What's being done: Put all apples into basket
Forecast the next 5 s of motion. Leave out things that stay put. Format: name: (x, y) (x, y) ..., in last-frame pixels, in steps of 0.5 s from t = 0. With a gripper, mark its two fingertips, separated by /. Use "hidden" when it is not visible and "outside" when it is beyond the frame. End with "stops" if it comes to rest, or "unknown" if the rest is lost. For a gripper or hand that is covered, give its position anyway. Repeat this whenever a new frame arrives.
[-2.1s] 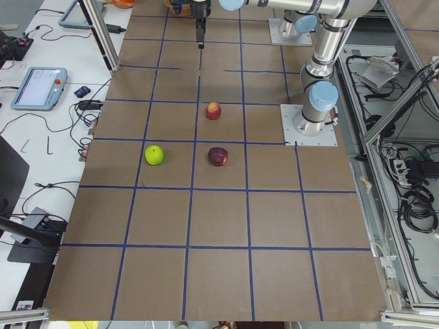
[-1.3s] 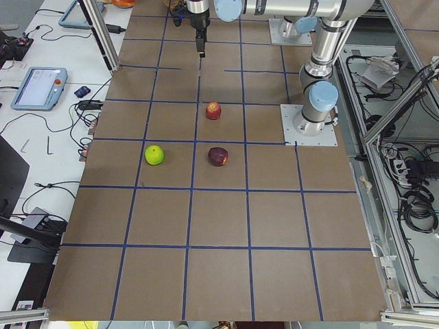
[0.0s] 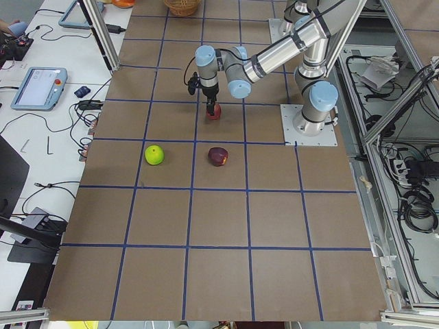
red-yellow apple: (213, 111) (213, 113) (213, 114) (213, 111) (209, 97) (206, 80) (204, 59) (204, 61) (204, 62) hidden hidden
robot's left gripper: (213, 115)/(215, 102) (213, 120)/(214, 106) (213, 120)/(214, 106) (212, 119)/(213, 106) (213, 116)/(214, 105) (205, 81)/(208, 71) (205, 67)/(208, 56) (199, 64)/(201, 51) (187, 86)/(190, 72) (196, 128)/(202, 114) (213, 158)/(221, 142)
robot's right gripper: outside outside outside outside outside outside outside outside outside (193, 41)/(193, 30) (200, 64)/(200, 53)

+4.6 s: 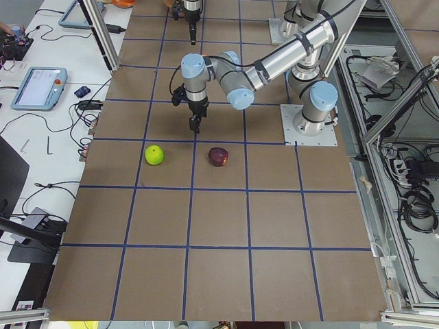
red-yellow apple: hidden hidden hidden (202, 52) (191, 13) (188, 9) (185, 4) (182, 1) stops
dark red apple: (218, 156) (218, 157) (218, 157) (214, 149) (196, 115) (199, 97) (202, 79) (203, 67) stops
robot's left gripper: (199, 136)/(206, 121) (215, 160)/(222, 144) (215, 164)/(222, 149) (205, 155)/(212, 143) (193, 111)/(198, 99) (195, 77)/(197, 67) (201, 72)/(202, 62) (202, 74)/(203, 62) (187, 75)/(189, 62) (168, 113)/(174, 98) (152, 143)/(162, 129)
robot's right gripper: (194, 48)/(194, 37) (201, 65)/(201, 55) (203, 68)/(202, 58) (197, 50)/(198, 41) (187, 11)/(189, 4) outside outside outside (187, 4)/outside (195, 38)/(197, 28) (201, 62)/(204, 52)

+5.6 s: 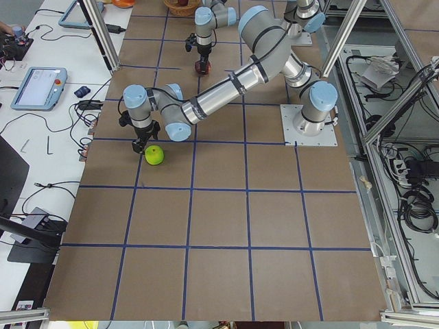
green apple: (154, 155) (157, 134) (159, 113) (162, 92) (174, 81) (186, 69) (190, 66) stops
robot's left gripper: (143, 154)/(155, 140) (147, 160)/(159, 147) (152, 157)/(162, 145) (158, 106)/(165, 93) (176, 72)/(178, 62) (191, 72)/(191, 61) (185, 71)/(185, 58) (180, 73)/(182, 58) (189, 57)/(192, 42) (190, 58)/(193, 45) (188, 61)/(191, 48)
robot's right gripper: (204, 74)/(206, 64) (200, 70)/(202, 62) (188, 33)/(190, 26) (187, 5)/(187, 0) (186, 3)/outside (186, 0)/outside (189, 10)/(188, 3) (190, 39)/(194, 31) (192, 62)/(197, 54) (188, 69)/(192, 60) (189, 71)/(192, 63)

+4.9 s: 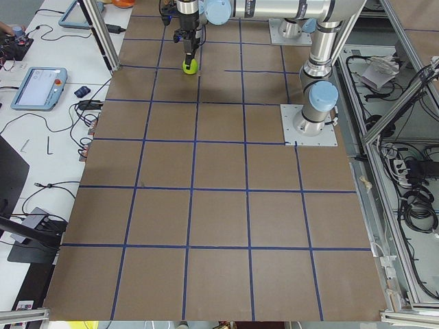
robot's left gripper: (188, 60)/(191, 47) (188, 61)/(191, 48) (188, 62)/(191, 49) (188, 64)/(191, 51) (188, 64)/(191, 51) (189, 64)/(191, 51) (189, 64)/(192, 51) (193, 63)/(195, 49) (200, 54)/(201, 40) stops
robot's right gripper: (189, 71)/(192, 63) (184, 50)/(187, 43) (183, 13)/(184, 8) outside outside outside outside outside outside outside outside

